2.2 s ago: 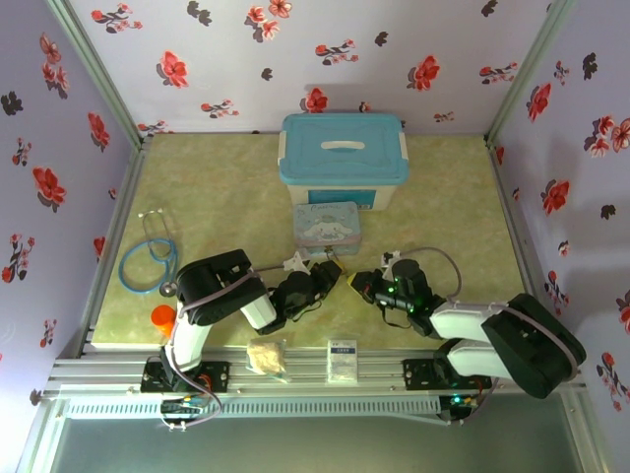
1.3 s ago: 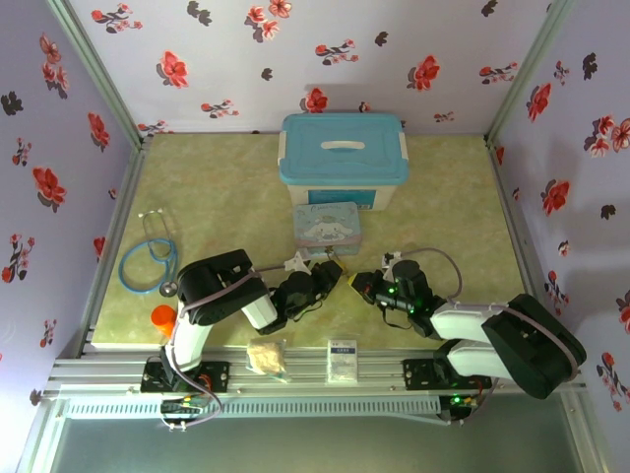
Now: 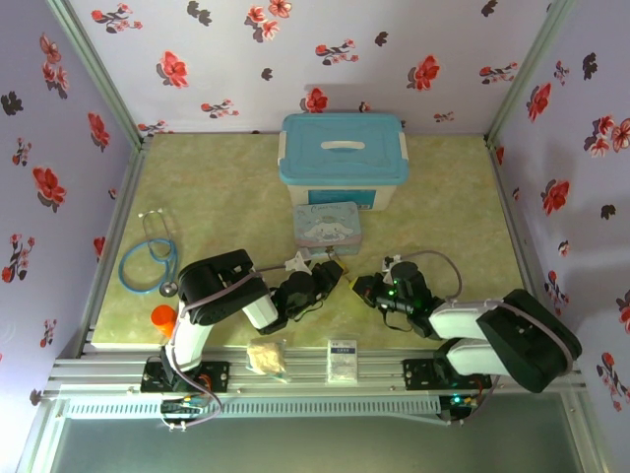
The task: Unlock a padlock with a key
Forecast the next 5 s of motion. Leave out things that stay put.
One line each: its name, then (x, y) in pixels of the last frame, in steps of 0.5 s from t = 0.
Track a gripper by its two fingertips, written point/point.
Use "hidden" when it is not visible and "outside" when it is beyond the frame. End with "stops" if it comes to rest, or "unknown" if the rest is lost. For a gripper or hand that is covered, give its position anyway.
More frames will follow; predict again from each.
small key: (349, 281) (348, 279) (348, 278) (348, 278) (348, 277) (346, 275) (345, 273) (345, 271) stops
robot's right gripper: (352, 286)/(352, 286) (351, 285)/(351, 285) (351, 284)/(351, 284) (351, 283)/(351, 283) (350, 281)/(350, 281) (346, 280)/(346, 280) (346, 277)/(346, 277) (346, 276)/(346, 276) (349, 272)/(349, 272) (347, 267)/(347, 267) (348, 266)/(348, 266)

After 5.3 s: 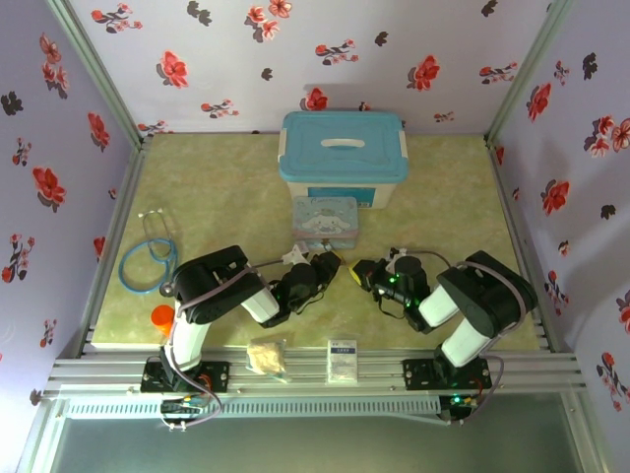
brass padlock: (336, 254) (339, 256) (344, 255) (347, 254) (349, 253) (350, 252) (347, 252) (345, 257) (344, 268) stops
small key: (348, 267) (350, 269) (352, 271) (356, 269) (359, 268) (360, 267) (357, 268) (356, 272) (357, 279) (358, 274) (355, 262)
small cartoon tin box: (326, 223) (328, 224) (332, 224) (335, 224) (340, 224) (341, 224) (340, 225) (339, 227) (339, 233) stops
robot's left gripper: (339, 257)/(340, 255) (341, 258)/(342, 256) (348, 258)/(349, 256) (352, 256)/(352, 254) (354, 255)/(355, 253) (355, 257)/(356, 255) (353, 254)/(354, 252) (349, 261)/(350, 259) (344, 276)/(347, 270) (331, 273)/(336, 266) (342, 264)/(348, 260)
robot's right gripper: (350, 268)/(350, 268) (349, 273)/(349, 273) (355, 275)/(355, 275) (352, 275)/(352, 275) (358, 273)/(358, 273) (361, 274)/(361, 274) (357, 271)/(357, 271) (359, 276)/(359, 276) (362, 284)/(362, 284) (362, 279)/(362, 279) (355, 262)/(355, 262)

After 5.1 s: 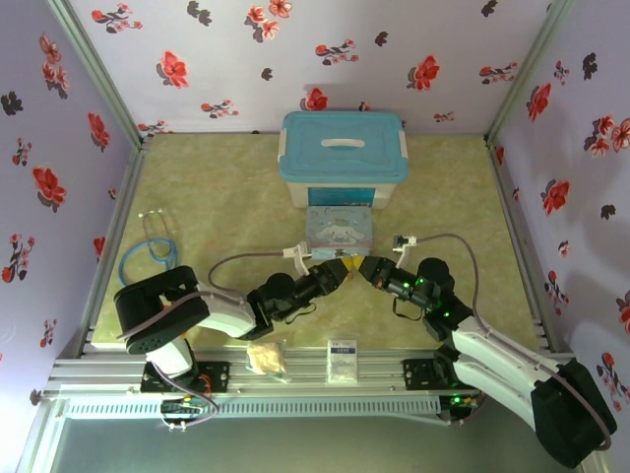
small key: (354, 260) (351, 261) (347, 262) (345, 262) (345, 254) (345, 246) (345, 245) (345, 243) (343, 241) (345, 250) (361, 270)
robot's left gripper: (344, 263)/(349, 260) (344, 256)/(349, 254) (346, 253)/(347, 252) (341, 247)/(341, 247) (341, 237)/(341, 237) (344, 232)/(344, 232) (347, 230)/(347, 230) (347, 233)/(347, 233) (345, 231)/(345, 231) (333, 229)/(343, 231) (323, 250)/(340, 250)
robot's right gripper: (355, 260)/(355, 260) (350, 264)/(350, 264) (347, 266)/(347, 266) (345, 266)/(354, 269) (355, 248)/(364, 245) (346, 249)/(348, 245) (346, 247)/(347, 245) (346, 243)/(347, 243) (342, 242)/(342, 241) (346, 251)/(346, 251) (368, 275)/(368, 275)

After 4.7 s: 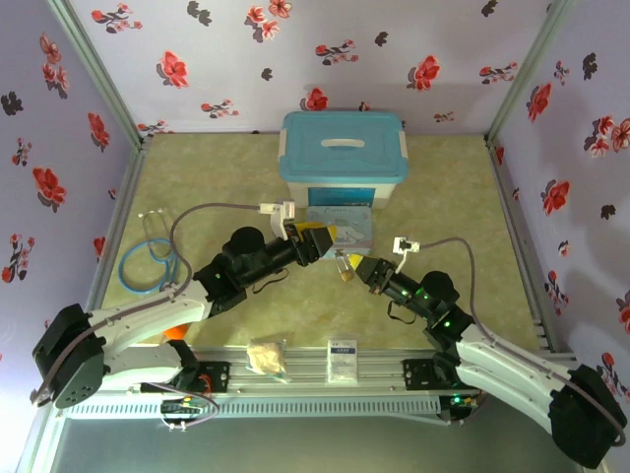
small key: (348, 256) (370, 280) (371, 281) (371, 282) (367, 287) (362, 283) (354, 282) (345, 279) (349, 271) stops
robot's left gripper: (321, 225)/(333, 227) (327, 262)/(343, 262) (331, 266)/(349, 266) (342, 265)/(354, 264) (351, 265)/(354, 265) (344, 265)/(347, 264) (341, 260)/(343, 258) (337, 256)/(338, 254) stops
robot's right gripper: (352, 257)/(352, 257) (375, 282)/(375, 282) (377, 283)/(377, 283) (377, 285)/(377, 285) (374, 289)/(374, 289) (367, 285)/(367, 285) (360, 285)/(360, 285) (351, 282)/(351, 282) (354, 275)/(354, 275) stops

